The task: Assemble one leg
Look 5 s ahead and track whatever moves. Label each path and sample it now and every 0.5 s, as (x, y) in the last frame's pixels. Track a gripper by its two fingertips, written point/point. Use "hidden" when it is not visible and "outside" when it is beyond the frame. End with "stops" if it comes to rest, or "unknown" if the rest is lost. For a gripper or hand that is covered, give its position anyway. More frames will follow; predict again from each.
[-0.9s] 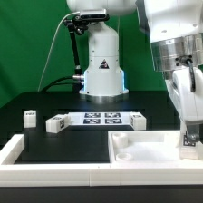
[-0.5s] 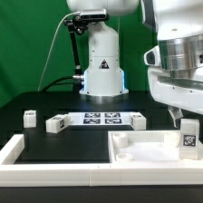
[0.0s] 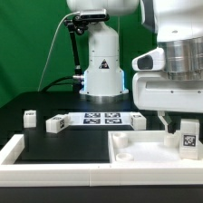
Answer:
gripper: (176, 133)/outside (173, 135)/outside (183, 135)/(201, 135) (182, 134)/(199, 135) (186, 134)/(198, 138) (191, 133)/(196, 139) (193, 132)/(197, 140) (187, 127)/outside (179, 127)/outside (172, 130)/outside (172, 131)/outside

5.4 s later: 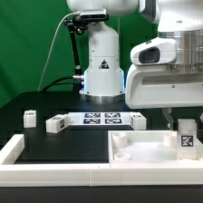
white table leg with tags: (187, 140) (188, 140) (189, 140) (190, 140) (189, 141) (189, 141) (189, 141) (189, 140) (185, 140) (178, 140) (167, 140)
white square tabletop: (156, 150) (157, 150) (157, 150) (157, 149) (157, 151) (157, 151) (157, 151) (156, 150) (155, 149) (149, 148) (139, 146)
gripper: (179, 130)/(197, 130) (180, 129)/(196, 132) (180, 128)/(192, 133) (184, 127)/(188, 132) (181, 125)/(191, 137) (176, 125)/outside (173, 129)/outside (169, 132)/outside (178, 132)/(196, 132) (170, 131)/(187, 133) (159, 130)/(180, 134)

